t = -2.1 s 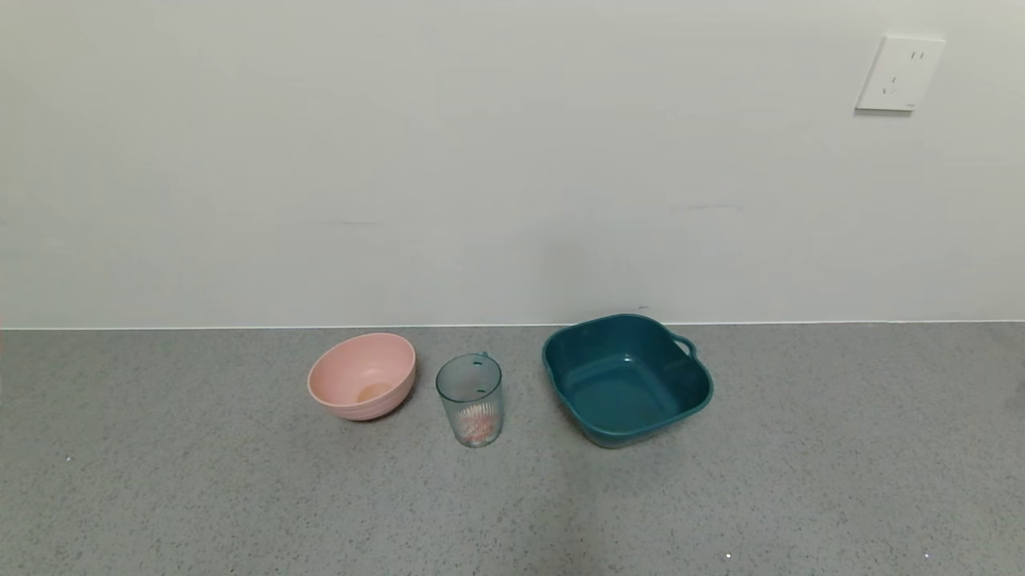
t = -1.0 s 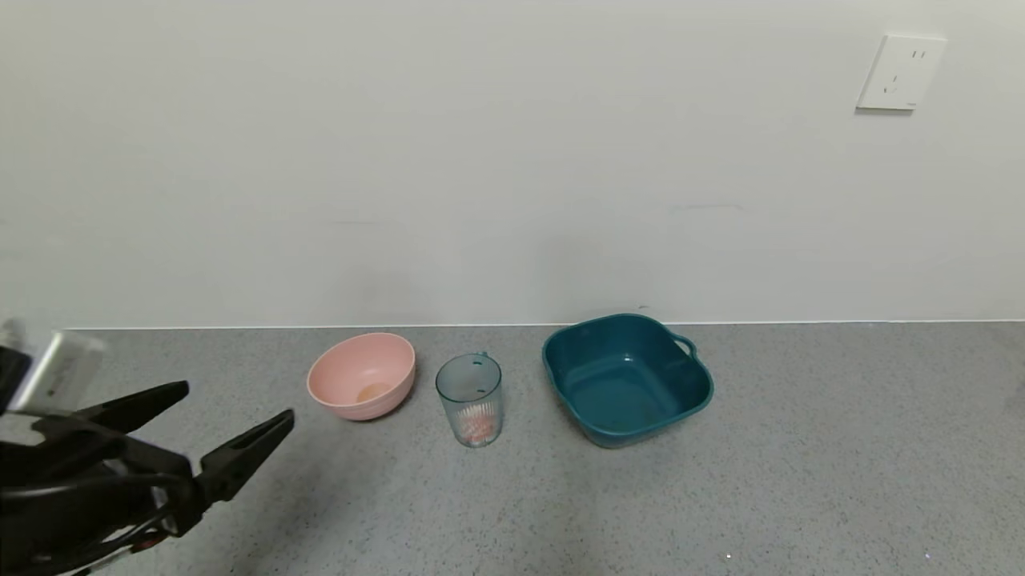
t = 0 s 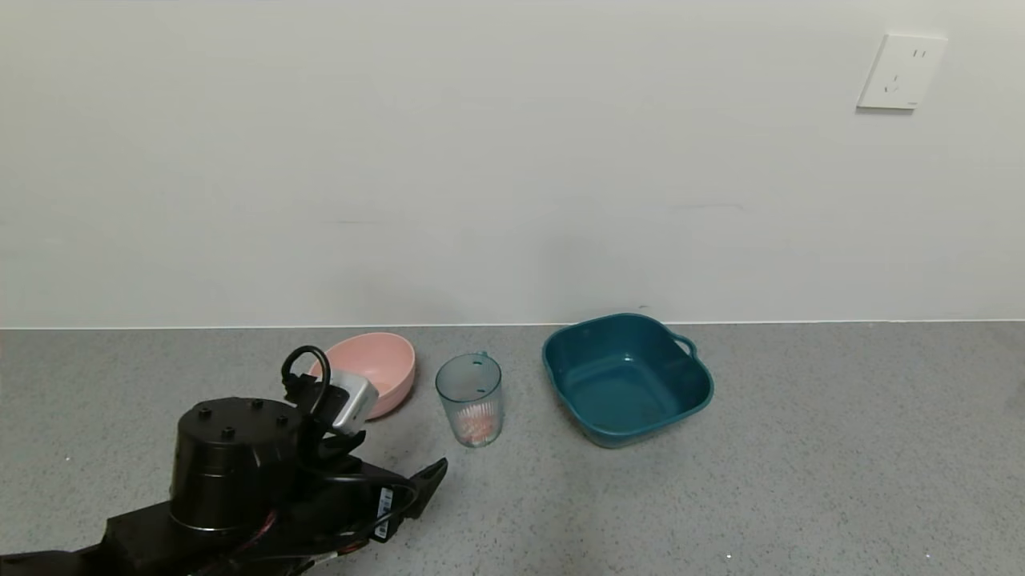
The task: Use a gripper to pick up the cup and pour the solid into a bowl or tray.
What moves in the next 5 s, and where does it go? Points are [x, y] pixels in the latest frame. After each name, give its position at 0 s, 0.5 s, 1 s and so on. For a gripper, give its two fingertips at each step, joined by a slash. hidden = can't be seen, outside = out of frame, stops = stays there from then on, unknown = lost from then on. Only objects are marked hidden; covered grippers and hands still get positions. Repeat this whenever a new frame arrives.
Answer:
translucent blue cup: [471, 400] [471, 400] [471, 400] [471, 399] [471, 397] [471, 395] [468, 394] [452, 377] [415, 339] [388, 315] [343, 296]
robot's left gripper: [359, 435]/[438, 460] [403, 429]/[476, 453] [423, 417]/[491, 440] [432, 397]/[497, 416] [442, 385]/[504, 403] [444, 384]/[502, 400] [447, 385]/[494, 398] [430, 369]/[479, 380] [391, 335]/[444, 343] [367, 312]/[421, 318] [318, 291]/[374, 304]

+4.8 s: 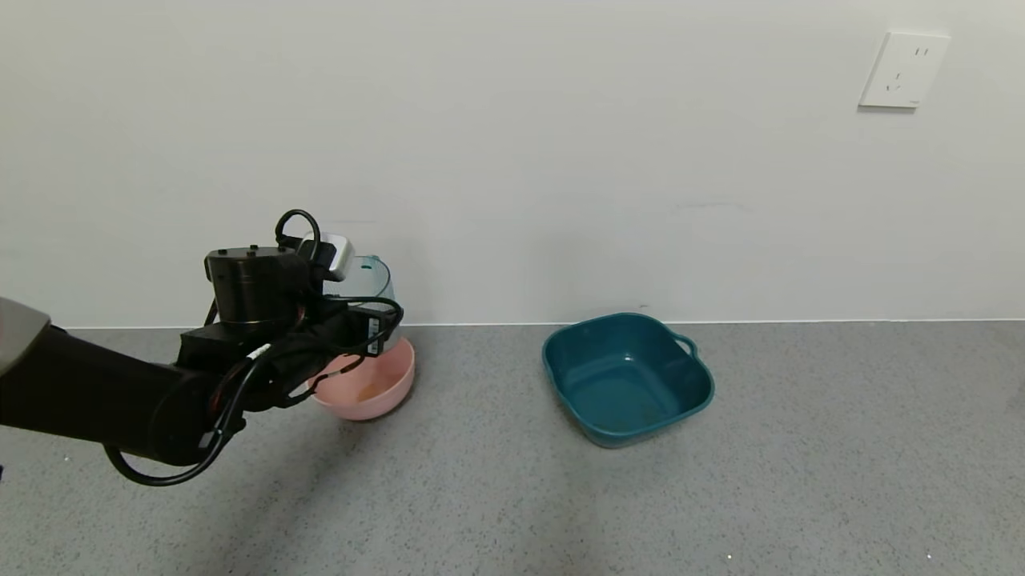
translucent blue cup: [364, 304] [313, 285] [294, 280] [287, 282] [297, 291] [308, 301] [313, 309] [310, 309] [313, 301] [314, 282] [325, 270]
small pink and red pieces: hidden [301, 306] [287, 296] [285, 300] [311, 330] [336, 361] [356, 382] [363, 386] [367, 388] stops
robot's left gripper: [336, 300]/[392, 308] [281, 273]/[336, 299] [270, 258]/[312, 300] [274, 255]/[292, 306] [278, 273]/[276, 323] [302, 275]/[289, 323] [309, 279]/[288, 327] [311, 290]/[282, 334] [314, 279]/[278, 319] [322, 267]/[280, 303] [338, 259]/[291, 290]

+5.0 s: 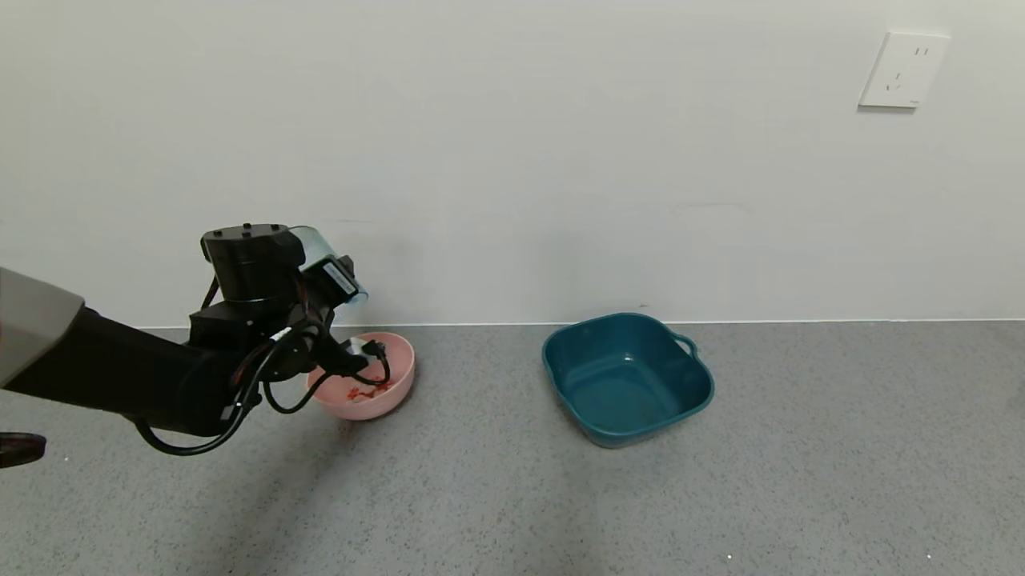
translucent blue cup: [325, 270] [330, 272] [306, 272] [311, 302] [366, 334] [413, 363] [447, 387] [471, 408] [473, 418] stops
robot's left gripper: [338, 259]/[291, 290] [343, 260]/[295, 290] [295, 243]/[268, 290] [277, 291]/[276, 348] [325, 312]/[350, 366] [408, 354]/[453, 391] [438, 368]/[487, 394] [448, 396]/[496, 417] [450, 404]/[497, 426] stops

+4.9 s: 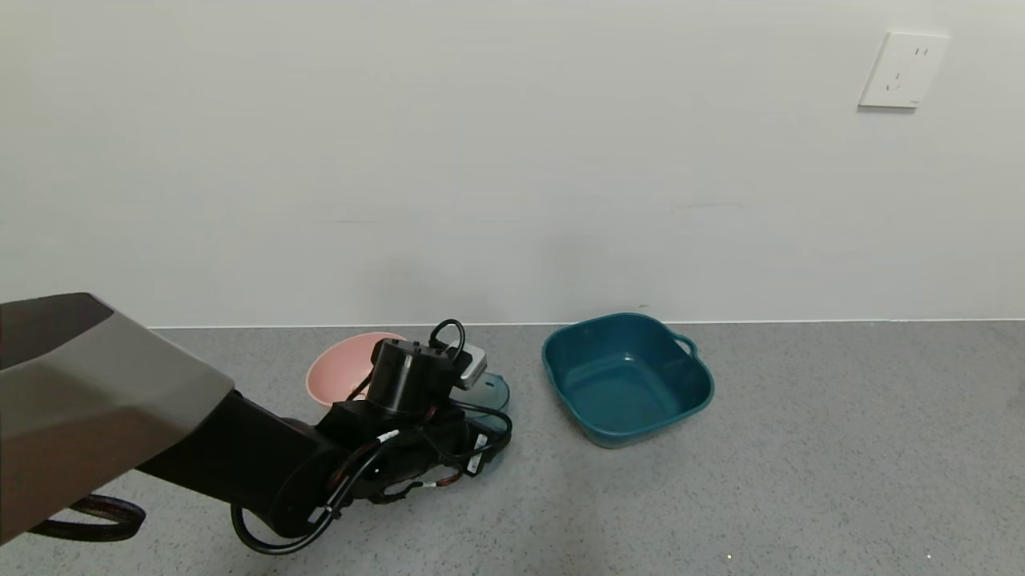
robot's left gripper: [451, 407]/[502, 430] [448, 405]/[505, 431] [442, 400]/[503, 428] [410, 389]/[479, 418] [343, 403]/[424, 434] [266, 425]/[362, 455] [144, 474]/[264, 502] outside/[135, 552] outside outside outside

